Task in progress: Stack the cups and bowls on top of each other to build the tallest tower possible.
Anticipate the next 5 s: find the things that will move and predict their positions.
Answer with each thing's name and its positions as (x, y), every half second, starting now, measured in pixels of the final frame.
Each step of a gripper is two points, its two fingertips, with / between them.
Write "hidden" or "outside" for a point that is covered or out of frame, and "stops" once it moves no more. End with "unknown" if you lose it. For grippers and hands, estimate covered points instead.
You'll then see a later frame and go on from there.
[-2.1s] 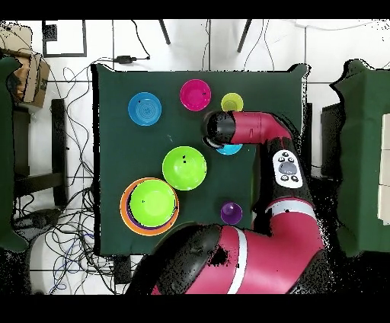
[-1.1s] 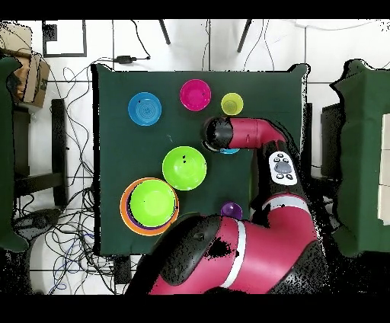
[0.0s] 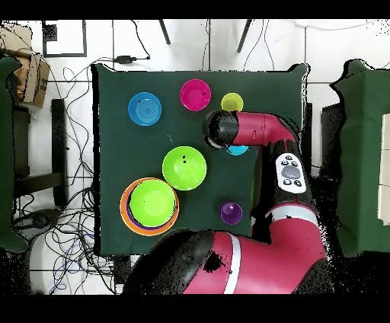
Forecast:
small light blue bowl: (236, 141) (233, 143) (219, 140) (193, 149) (185, 157) (179, 167) (172, 177) (162, 188) hidden hidden (155, 205)
gripper: (227, 131)/(227, 131) (223, 133)/(223, 133) (209, 127)/(209, 127) (182, 138)/(182, 138) (175, 147)/(175, 147) (174, 153)/(174, 153) (165, 163)/(165, 163) (157, 174)/(157, 174) (157, 183)/(157, 183) (157, 191)/(157, 191) (148, 193)/(148, 193)

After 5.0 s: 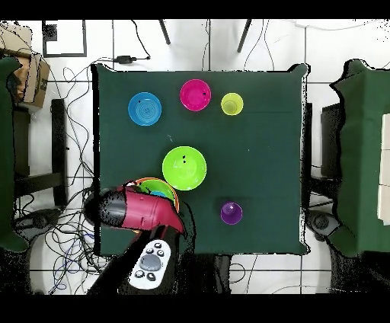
small light blue bowl: (155, 205) (152, 196) (152, 196) (149, 198) (149, 194) (154, 193) (154, 193) hidden hidden hidden (182, 204)
lime green bowl: (153, 202) (152, 202) (151, 202) (149, 201) (146, 199) (150, 199) (151, 200) hidden (151, 205) stops
gripper: (148, 193)/(148, 193) (135, 190)/(142, 200) (139, 192)/(146, 201) (141, 185)/(149, 194) (144, 179)/(149, 186) (150, 181)/(150, 181) (150, 181)/(150, 181) (146, 183)/(146, 183) (148, 181)/(148, 181) (162, 186)/(162, 186) (178, 189)/(178, 189)

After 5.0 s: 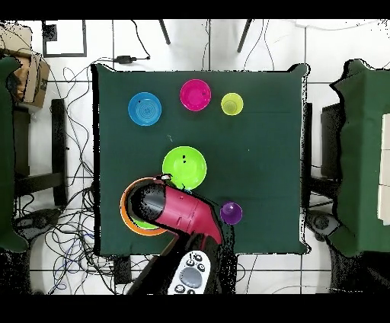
small light blue bowl: (182, 204) (180, 205) (167, 208) (160, 210) hidden (152, 200) hidden (149, 199) (149, 199) (149, 199) hidden
gripper: (177, 189)/(177, 189) (178, 191)/(178, 191) (163, 195)/(163, 195) (157, 198)/(157, 198) (157, 193)/(157, 193) (148, 184)/(148, 184) (142, 171)/(149, 181) (142, 163)/(149, 172) (139, 158)/(147, 167) (135, 156)/(143, 165) (135, 156)/(143, 166)

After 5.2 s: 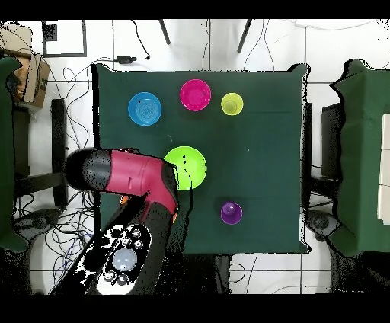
gripper: (144, 160)/(151, 171) (167, 168)/(173, 179) (172, 174)/(178, 185) (171, 175)/(177, 186) (171, 178)/(177, 189) (173, 178)/(179, 189) (172, 178)/(178, 189) (161, 182)/(167, 192) (152, 187)/(159, 197) (152, 185)/(159, 195) (155, 184)/(161, 193)

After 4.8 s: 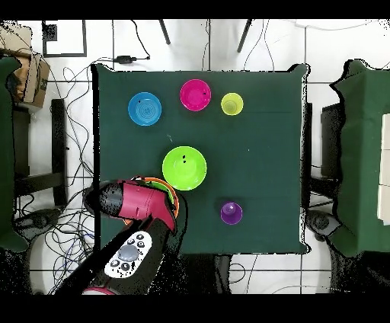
small light blue bowl: hidden (156, 199) (156, 199) (155, 198) (156, 195) (161, 195) (170, 201) (171, 208) (172, 215) stops
gripper: (154, 185)/(161, 195) (157, 188)/(157, 188) (157, 188)/(157, 188) (155, 186)/(155, 186) (153, 180)/(153, 180) (160, 178)/(160, 178) (172, 186)/(172, 186) (173, 195)/(173, 195) (173, 199)/(173, 199) (173, 203)/(173, 203) (173, 204)/(173, 204)

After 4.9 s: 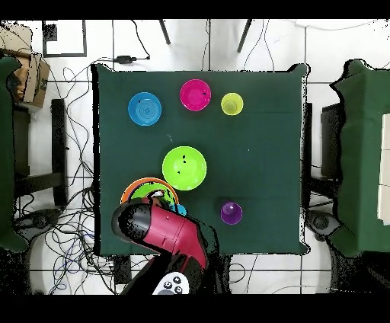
small light blue bowl: (172, 218) (169, 218) (159, 214) (158, 207) (158, 204) (156, 206) (156, 207) hidden hidden (156, 207) hidden
gripper: (173, 203)/(173, 203) (170, 204)/(170, 204) (157, 201)/(163, 212) (159, 201)/(165, 212) (159, 201)/(165, 211) (161, 200)/(167, 211) (174, 197)/(179, 208) (176, 195)/(181, 206) (170, 196)/(176, 207) (171, 195)/(176, 207) (178, 194)/(183, 205)

